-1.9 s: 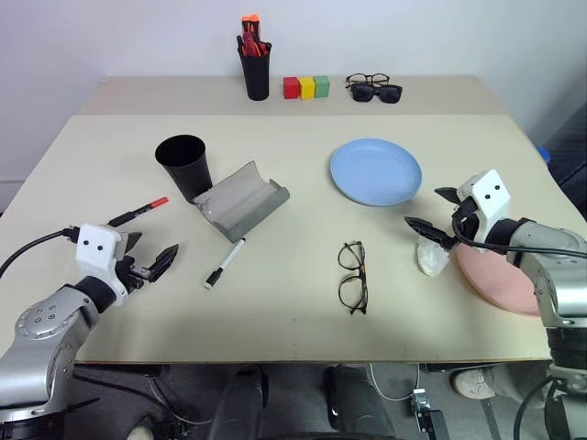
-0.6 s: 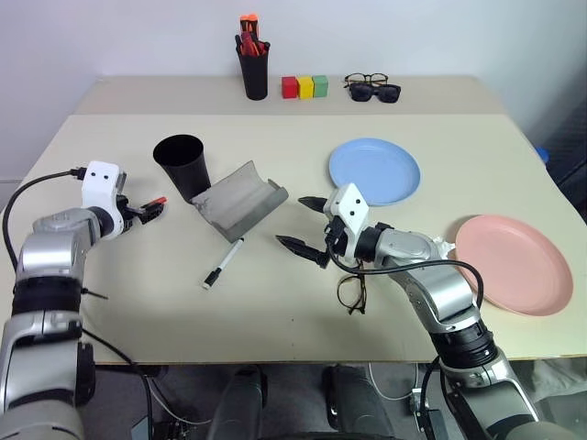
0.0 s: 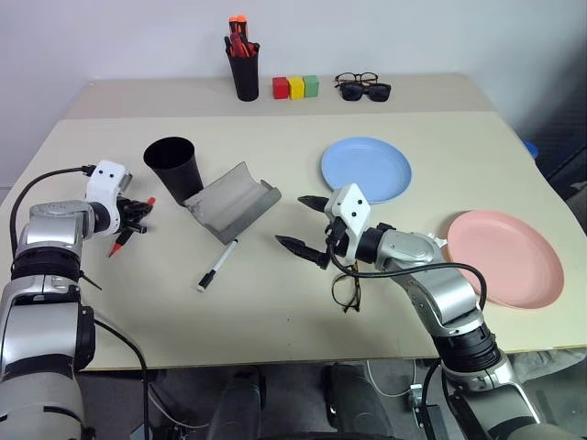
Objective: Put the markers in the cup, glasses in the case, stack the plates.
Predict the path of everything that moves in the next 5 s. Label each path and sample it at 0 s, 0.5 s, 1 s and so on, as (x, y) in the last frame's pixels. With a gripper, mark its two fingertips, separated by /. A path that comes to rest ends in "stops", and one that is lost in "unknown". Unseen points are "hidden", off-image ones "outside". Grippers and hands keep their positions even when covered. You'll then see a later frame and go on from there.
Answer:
red-capped marker: (132, 226) (98, 60) (167, 121) (187, 170) stops
white marker with black cap: (224, 264) (224, 264) (224, 264) (224, 264) (223, 264) (221, 264) (245, 250) (148, 107) hidden hidden hidden
left gripper: (147, 204)/(152, 208) (80, 17)/(94, 16) (149, 82)/(164, 80) (139, 114)/(173, 119) (180, 222)/(215, 241) (220, 249)/(241, 258) (247, 239)/(254, 243) (140, 98)/(150, 96) (156, 112)/(183, 114) (213, 161)/(245, 180) (240, 211)/(259, 223)
right gripper: (297, 199)/(274, 236) (291, 163)/(262, 199) (298, 156)/(265, 187) (303, 160)/(274, 193) (322, 176)/(302, 217) (305, 188)/(287, 229) (305, 187)/(285, 228) (285, 187)/(268, 231) (283, 188)/(266, 232) (307, 182)/(289, 225) (316, 188)/(300, 232)

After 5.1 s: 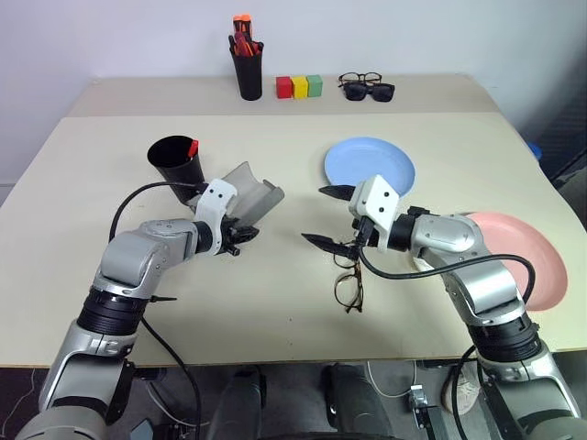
gray glasses case: (237, 203) (290, 226) (284, 222) (284, 222) (284, 222) (284, 222) (286, 224) (284, 227) (280, 231) (275, 244) (272, 256)
tortoiseshell glasses: (352, 278) (352, 278) (352, 278) (358, 274) (371, 263) (301, 221) (283, 228) (283, 234) (279, 237) (276, 240) hidden
left gripper: (244, 221)/(260, 230) (276, 247)/(282, 255) (274, 223)/(279, 243) (252, 226)/(260, 247) (235, 224)/(245, 243) (208, 237)/(222, 252) (203, 228)/(215, 238) (232, 204)/(240, 207) (267, 195)/(274, 199) (274, 209)/(280, 214) (264, 227)/(269, 232)
right gripper: (317, 190)/(301, 234) (351, 198)/(331, 238) (382, 250)/(355, 272) (374, 258)/(353, 268) (377, 255)/(371, 260) (305, 212)/(302, 218) (287, 197)/(279, 224) (303, 196)/(294, 225) (329, 212)/(315, 240) (345, 206)/(329, 233) (360, 191)/(345, 213)

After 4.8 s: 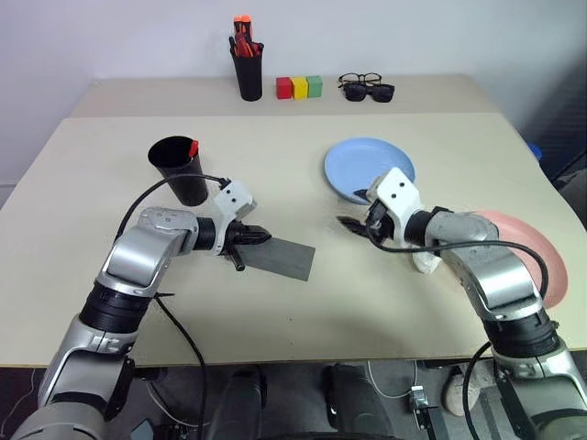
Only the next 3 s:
blue plate: (374, 171) (381, 167) (454, 186) (514, 237) (519, 261) (516, 261) (514, 260)
crumpled white tissue: (433, 255) (433, 255) (433, 255) (433, 255) (451, 256) (496, 258) (512, 260)
left gripper: (266, 230)/(271, 236) (261, 222)/(266, 226) (279, 211)/(284, 214) (297, 212)/(302, 216) (299, 214)/(303, 217) (300, 209)/(305, 213) (287, 200)/(292, 203)
right gripper: (353, 192)/(336, 217) (369, 189)/(359, 206) (440, 211)/(433, 225) (460, 240)/(442, 263) (458, 245)/(435, 269) (500, 244)/(475, 264) (495, 231)/(464, 248)

